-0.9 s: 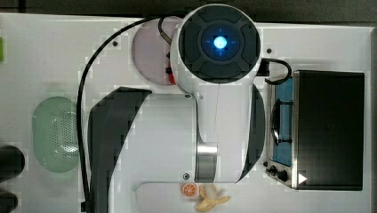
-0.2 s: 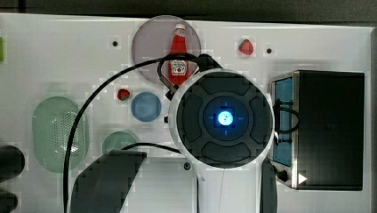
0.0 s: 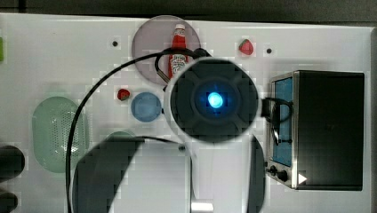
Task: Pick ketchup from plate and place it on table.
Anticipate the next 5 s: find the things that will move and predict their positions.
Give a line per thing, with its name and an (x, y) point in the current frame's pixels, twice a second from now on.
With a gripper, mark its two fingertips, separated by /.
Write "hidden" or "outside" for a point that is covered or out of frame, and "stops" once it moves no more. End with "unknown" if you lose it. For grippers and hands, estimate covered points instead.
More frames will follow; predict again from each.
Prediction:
gripper: (211, 127)/(180, 98) (205, 108)/(179, 86) (202, 94)/(176, 80) (199, 82)/(172, 74) (196, 68)/(171, 63) (192, 66)/(168, 63) (190, 63)/(168, 60) (186, 62)/(170, 60) (192, 66)/(174, 64) (214, 68)/(191, 64) (222, 94)/(201, 87)

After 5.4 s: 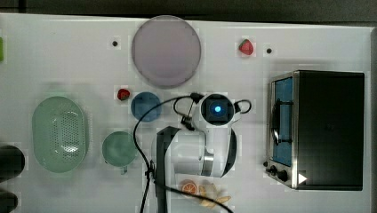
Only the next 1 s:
gripper: (210, 132)/(194, 126) (207, 136)/(191, 130) (216, 116)/(191, 108)

